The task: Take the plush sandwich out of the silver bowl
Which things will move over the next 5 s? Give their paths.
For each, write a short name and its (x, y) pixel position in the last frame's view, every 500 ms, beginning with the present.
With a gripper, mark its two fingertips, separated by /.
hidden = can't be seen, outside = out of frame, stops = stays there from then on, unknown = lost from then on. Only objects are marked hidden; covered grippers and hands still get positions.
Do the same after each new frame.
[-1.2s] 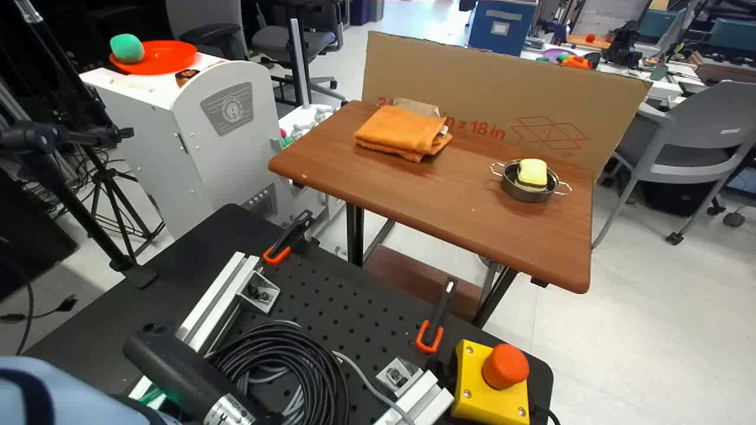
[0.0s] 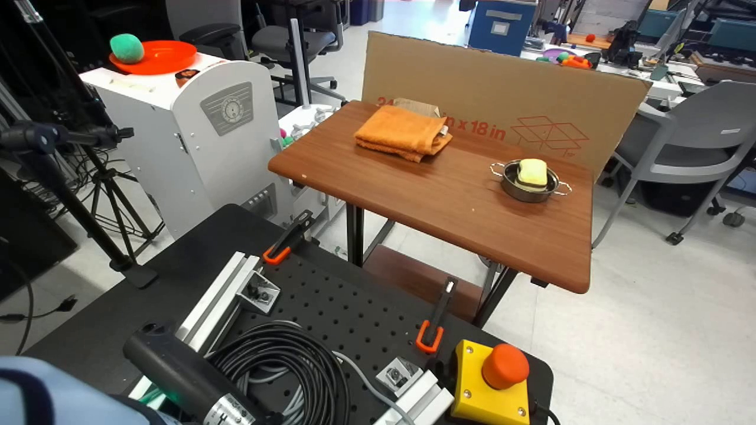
yellow plush sandwich: (532, 176) (532, 176) (532, 176) (532, 176) (532, 176) (532, 176) (532, 176) (531, 175) (530, 172) (528, 155) (509, 160)
gripper: (464, 10)/outside (466, 22)/(376, 7) (516, 68)/(447, 52) (568, 108)/(505, 95) (584, 149)/(525, 137) (581, 173)/(526, 163) (565, 168)/(513, 159) (551, 178)/(505, 170) (539, 175)/(521, 172) (538, 160)/(532, 159) (517, 151)/(510, 150)

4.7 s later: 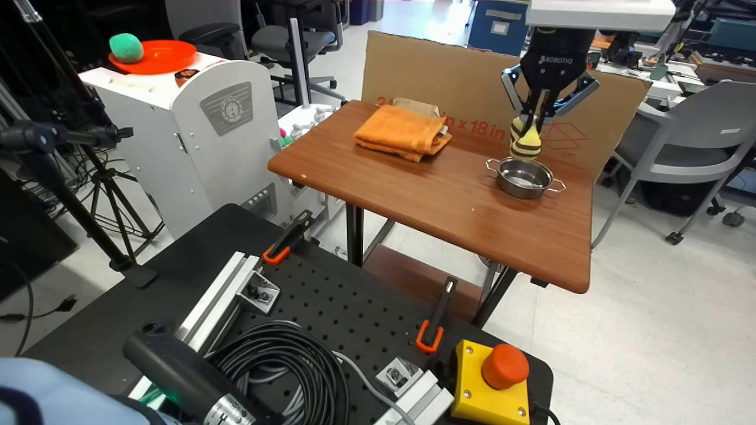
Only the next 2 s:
yellow plush sandwich: (526, 139) (495, 179) (484, 222) stops
gripper: (533, 140)/(527, 140) (502, 180)/(496, 179) (491, 223)/(484, 222) (509, 209)/(470, 200) (520, 204)/(464, 192)

